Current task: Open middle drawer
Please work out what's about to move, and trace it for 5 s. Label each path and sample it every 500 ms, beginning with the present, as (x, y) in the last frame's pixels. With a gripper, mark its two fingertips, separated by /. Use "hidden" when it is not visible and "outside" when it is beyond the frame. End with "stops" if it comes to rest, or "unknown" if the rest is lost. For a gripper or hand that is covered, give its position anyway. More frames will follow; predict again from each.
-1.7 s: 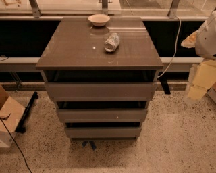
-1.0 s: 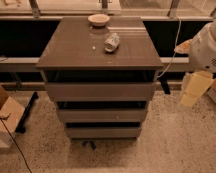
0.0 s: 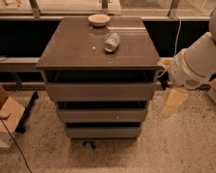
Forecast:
robot gripper: (158, 63)/(163, 117) (150, 77)/(154, 126) (144, 86)/(145, 131) (139, 92)/(137, 133) (134, 95)/(130, 134) (130, 97)/(125, 132) (129, 100)/(122, 133) (128, 103)/(120, 134) (128, 103)/(118, 132) (127, 102)/(117, 129) (124, 101)/(114, 125)

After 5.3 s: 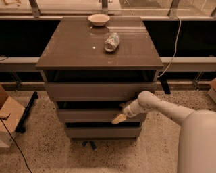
grey drawer: (102, 112) (102, 114) (102, 116) stops
robot gripper: (120, 105)/(113, 123) (118, 109)/(113, 122) (116, 113)/(114, 122) (119, 113)/(114, 132) (122, 113)/(114, 142) (122, 113)/(114, 141) (121, 113)/(114, 135) (121, 114)/(115, 129) stops

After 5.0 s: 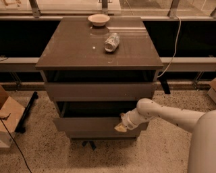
robot gripper: (120, 115)/(115, 128) (121, 115)/(114, 138) (121, 114)/(114, 144) (115, 110)/(112, 128) (111, 107)/(111, 124) (113, 104)/(112, 129) (113, 104)/(112, 129) (113, 104)/(112, 129) (112, 105)/(111, 126) (109, 116)/(107, 127) (108, 118)/(107, 126)

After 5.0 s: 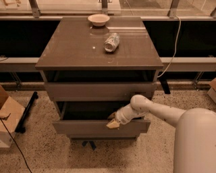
grey drawer: (102, 119) (102, 120) (102, 121) (102, 122) (102, 123) (102, 123) (102, 125) (102, 127) (101, 129) stops
robot gripper: (108, 118)/(107, 126) (108, 121)/(107, 129) (108, 124)/(107, 132) (109, 124)/(108, 134) (110, 126)/(108, 140) (114, 124)/(109, 149) (115, 126)/(109, 154) (113, 134)/(110, 150) (112, 139)/(110, 150) (113, 139)/(111, 151) (113, 140)/(111, 152)

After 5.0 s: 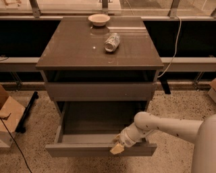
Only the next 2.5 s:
grey drawer: (101, 130) (101, 132) (101, 133) (101, 134) (101, 136) (101, 138)
robot gripper: (113, 140)/(111, 152) (115, 142)/(112, 161) (118, 142)/(114, 168) (118, 145)/(114, 168) (117, 151)/(114, 168) (117, 155)/(115, 170)

